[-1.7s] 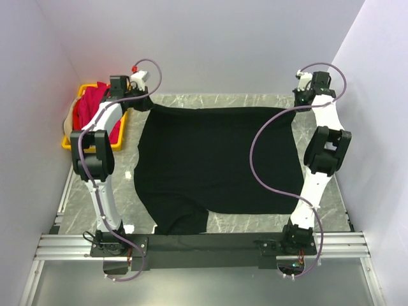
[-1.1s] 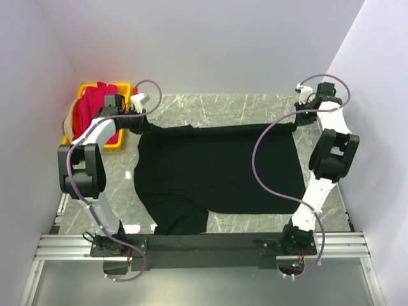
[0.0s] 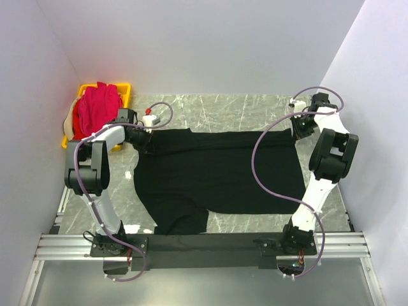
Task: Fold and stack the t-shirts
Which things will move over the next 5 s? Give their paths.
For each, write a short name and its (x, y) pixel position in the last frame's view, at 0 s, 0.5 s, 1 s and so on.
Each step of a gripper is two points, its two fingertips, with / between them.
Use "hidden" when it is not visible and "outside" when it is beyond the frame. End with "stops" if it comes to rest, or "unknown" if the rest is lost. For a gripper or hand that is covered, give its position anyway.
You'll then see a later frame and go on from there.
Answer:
robot's left gripper: (154, 152)/(154, 152) (149, 153)/(155, 156) (146, 122)/(153, 124) (151, 130)/(155, 130) (152, 132)/(156, 133) (156, 132)/(156, 132) (167, 165)/(167, 165) (163, 164)/(163, 164) (161, 167)/(161, 167) (160, 175)/(160, 175) (154, 172)/(155, 177)
robot's right gripper: (293, 140)/(293, 140) (290, 148)/(297, 146) (290, 120)/(297, 119) (284, 125)/(290, 124) (284, 125)/(290, 124) (284, 126)/(290, 125) (284, 126)/(290, 125) (285, 131)/(288, 130) (285, 138)/(289, 137) (288, 145)/(291, 144) (287, 148)/(292, 145)

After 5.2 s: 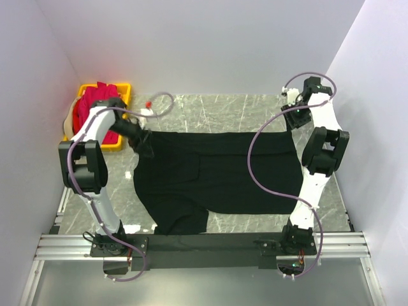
black t-shirt: (216, 177) (216, 177) (216, 177) (216, 173) (215, 166) (214, 163) (213, 161) (210, 156) stops
robot's left gripper: (150, 147)/(154, 155) (141, 129)/(152, 134) (144, 131)/(149, 133) (146, 124)/(146, 124) (138, 108)/(146, 110) (155, 127)/(160, 128) (154, 122)/(159, 122) (148, 114)/(158, 115) (134, 147)/(141, 153) (137, 164)/(142, 172) (138, 167)/(143, 176)
robot's right gripper: (288, 131)/(296, 128) (284, 134)/(291, 133) (285, 134)/(285, 134) (288, 124)/(288, 124) (287, 118)/(295, 116) (277, 123)/(280, 122) (280, 127)/(282, 126) (277, 118)/(290, 113) (279, 159)/(289, 150) (281, 190)/(288, 181) (284, 195)/(288, 189)

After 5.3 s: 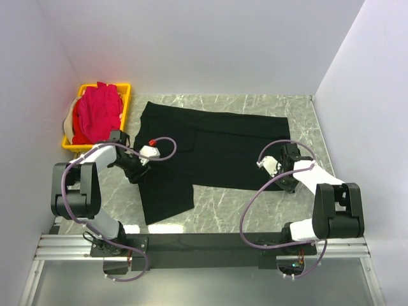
black t-shirt: (210, 156) (210, 159) (211, 156) (211, 148) (211, 144) (211, 143) (211, 143) (211, 143) (212, 141) stops
robot's left gripper: (141, 173)/(145, 182) (146, 177)/(146, 177) (143, 187)/(143, 187) (140, 159)/(140, 159) (144, 144)/(144, 144) (143, 141)/(147, 144) (150, 158)/(155, 166) (159, 172)/(162, 179) (162, 157)/(162, 157) (166, 119)/(166, 119) (168, 118)/(168, 118)
robot's right gripper: (288, 190)/(288, 190) (290, 188)/(290, 188) (295, 186)/(295, 186) (297, 160)/(297, 160) (292, 145)/(292, 145) (287, 146)/(291, 142) (285, 138)/(290, 134) (281, 143)/(286, 140) (281, 139)/(286, 136) stops

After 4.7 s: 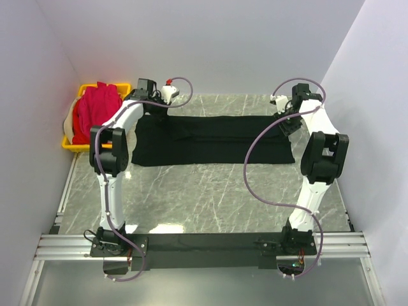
robot's left gripper: (167, 117)/(167, 117) (168, 116)/(168, 116) (158, 113)/(165, 114) (168, 124)/(173, 126) (187, 137)/(193, 137) (191, 120)/(198, 121) (175, 111)/(181, 111) (143, 116)/(150, 113) (142, 127)/(149, 123) (143, 134)/(150, 130) (143, 134)/(150, 130)
robot's right gripper: (281, 138)/(286, 135) (278, 137)/(283, 135) (264, 135)/(268, 133) (228, 129)/(229, 128) (252, 137)/(253, 136) (266, 140)/(267, 140) (243, 127)/(245, 126) (180, 122)/(181, 119) (173, 134)/(174, 130) (170, 140)/(171, 135) (172, 137)/(172, 137)

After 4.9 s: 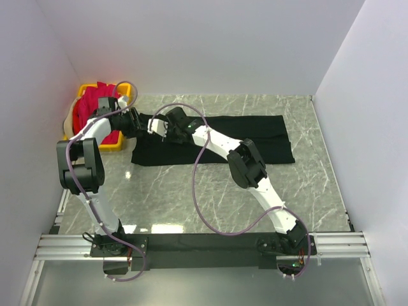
robot's left gripper: (143, 134)/(150, 130) (142, 134)/(150, 130) (141, 135)/(149, 131) (146, 120)/(154, 117) (156, 120)/(162, 118) (157, 124)/(163, 122) (163, 125)/(163, 125) (160, 121)/(160, 121) (153, 122)/(153, 122) (149, 135)/(152, 134) (151, 125)/(156, 124)
robot's right gripper: (172, 139)/(172, 136) (173, 139)/(173, 139) (174, 131)/(174, 131) (187, 125)/(187, 125) (186, 127)/(186, 127) (186, 127)/(186, 127) (186, 126)/(186, 126) (186, 127)/(186, 127) (189, 131)/(189, 131) (192, 149)/(192, 144) (236, 105)/(237, 103)

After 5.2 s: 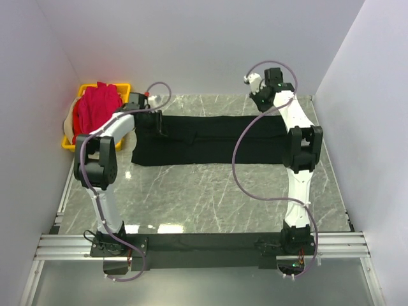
black t-shirt: (213, 140) (213, 142) (211, 155) (204, 158) (204, 161) (201, 175) (205, 166) stops
robot's left gripper: (162, 135)/(167, 134) (165, 146)/(170, 145) (169, 120)/(174, 120) (168, 108)/(175, 108) (167, 126)/(174, 125) (178, 130)/(183, 130) (189, 117)/(196, 117) (181, 117)/(187, 117) (188, 126)/(193, 125) (184, 118)/(192, 118) (154, 115)/(167, 134)
robot's right gripper: (258, 110)/(259, 109) (261, 137)/(262, 136) (245, 185)/(245, 185) (242, 163)/(242, 163) (233, 179)/(233, 179) (222, 197)/(222, 197) (227, 166)/(228, 166) (227, 161)/(227, 161) (226, 161)/(227, 161) (230, 151)/(234, 148) (245, 187)/(248, 168)

